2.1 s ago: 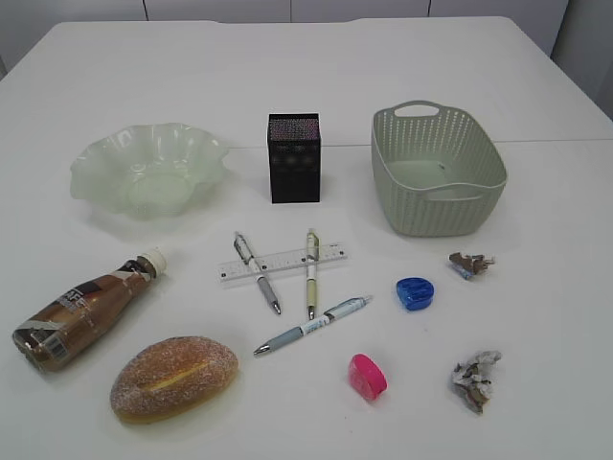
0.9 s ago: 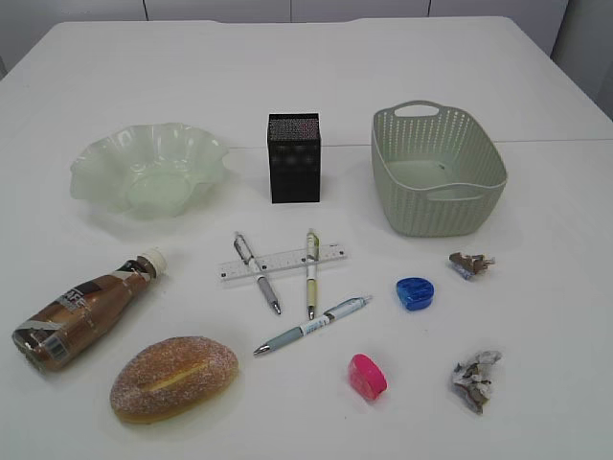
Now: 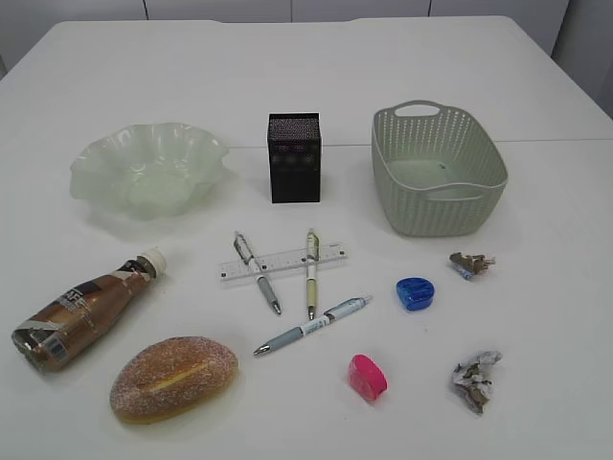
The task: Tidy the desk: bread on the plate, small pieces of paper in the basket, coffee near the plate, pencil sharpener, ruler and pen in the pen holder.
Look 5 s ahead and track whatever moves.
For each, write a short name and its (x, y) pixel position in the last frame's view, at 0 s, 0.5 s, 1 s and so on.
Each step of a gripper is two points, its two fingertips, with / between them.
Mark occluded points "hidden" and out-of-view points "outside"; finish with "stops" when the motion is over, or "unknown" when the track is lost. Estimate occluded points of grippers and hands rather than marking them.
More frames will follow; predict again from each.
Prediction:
sugared bread loaf: (173, 379) (173, 379) (173, 379) (173, 379) (173, 379) (173, 379) (173, 380) (171, 381) (168, 380) (205, 313) (197, 209)
robot's left gripper: outside outside (24, 100)/(75, 134) (103, 272)/(143, 320) (131, 319)/(168, 375) (159, 329)/(194, 383) (173, 342)/(206, 393) (172, 364)/(200, 414) (175, 379)/(186, 399) (225, 318)/(239, 333) (217, 175)/(236, 182)

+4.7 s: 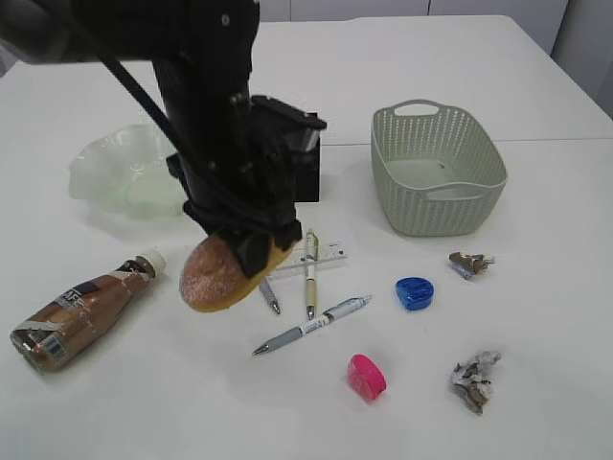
sugared bread loaf: (236, 265) (166, 165) (123, 106) (154, 166) (153, 173) (157, 173) stops
robot's left gripper: (245, 265)/(261, 278) (156, 128)/(176, 132) (148, 87)/(166, 88) (169, 158)/(185, 160) (162, 161)/(183, 164) (152, 134)/(191, 140) (132, 96)/(175, 103) (91, 38)/(142, 42) outside outside outside

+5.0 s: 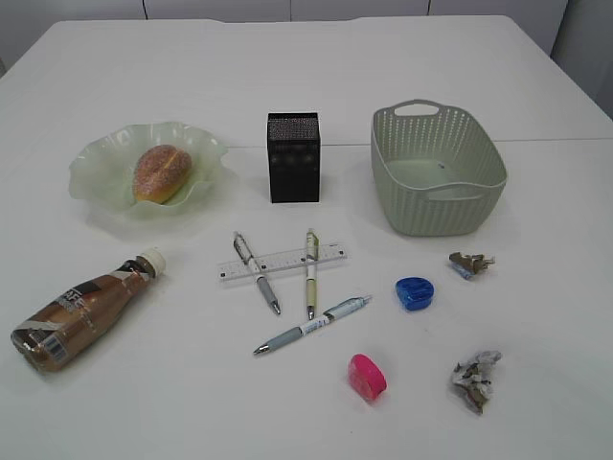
larger crumpled paper: (475, 379) (475, 379) (475, 379) (475, 379) (475, 379) (475, 379) (475, 379) (472, 378) (474, 381) (471, 340) (466, 214)
robot's right gripper: outside outside outside outside (508, 347)/(566, 341) (464, 353)/(517, 350) (455, 377)/(506, 374) (442, 378)/(491, 375) (451, 373)/(474, 372) (469, 370)/(471, 370) (444, 202)/(445, 202)

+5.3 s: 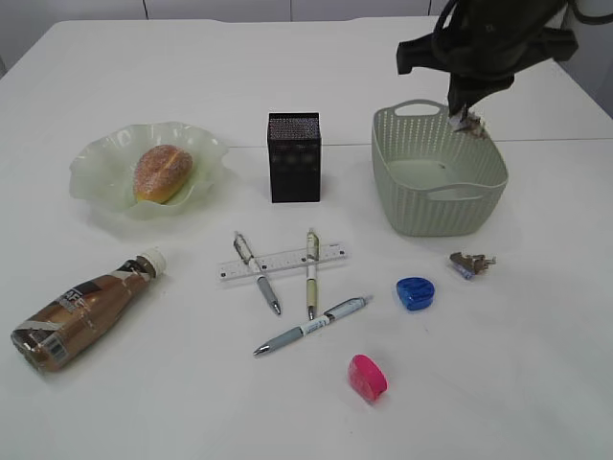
larger crumpled paper: (467, 119) (443, 142) (419, 166) (400, 176) stops
robot's right gripper: (457, 107)/(458, 107) (429, 116)/(430, 116) (438, 122)/(449, 121) (424, 123)/(466, 120) (461, 43)/(507, 39) (489, 77)/(538, 64) (499, 104)/(549, 86) (464, 198)/(506, 181) (427, 218)/(465, 208) (452, 244)/(492, 236) (454, 270)/(493, 263)

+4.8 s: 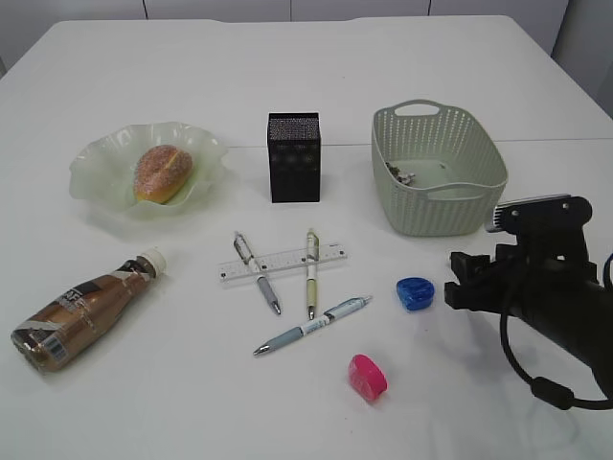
smaller crumpled paper: hidden (471, 264) (471, 264) (471, 264) (471, 264) hidden hidden hidden hidden hidden (475, 323)
robot's right gripper: (455, 266)/(494, 259) (451, 275)/(489, 267) (444, 270)/(481, 263) (449, 265)/(487, 260) (451, 272)/(489, 267) (459, 266)/(498, 262) (460, 266)/(496, 263) (473, 272)/(482, 271) (475, 280)/(476, 280) (475, 296)/(476, 296) (471, 311)/(472, 311)

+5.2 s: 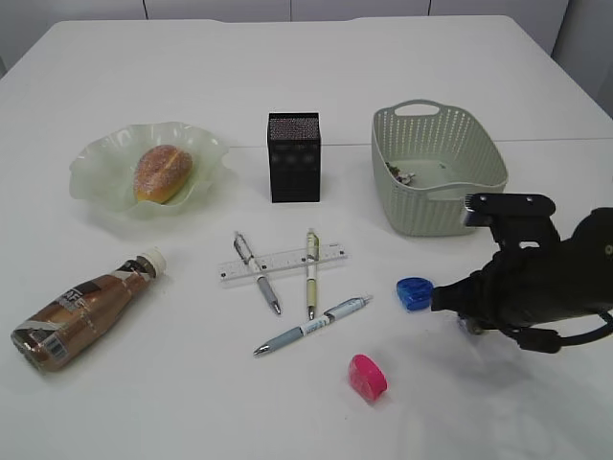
smaller crumpled paper: (475, 323) (498, 322) (506, 235) (514, 147) (498, 117) (457, 148) (415, 180) stops
robot's left gripper: outside outside outside outside outside outside outside outside outside outside outside/(35, 244)
robot's right gripper: (463, 313)/(464, 313) (484, 315)/(486, 315) (507, 284)/(508, 284) (512, 177)/(513, 176) (489, 76)/(490, 76) (460, 89)/(479, 88) (451, 88)/(489, 85) (481, 41)/(524, 38) (535, 16)/(586, 13) outside outside

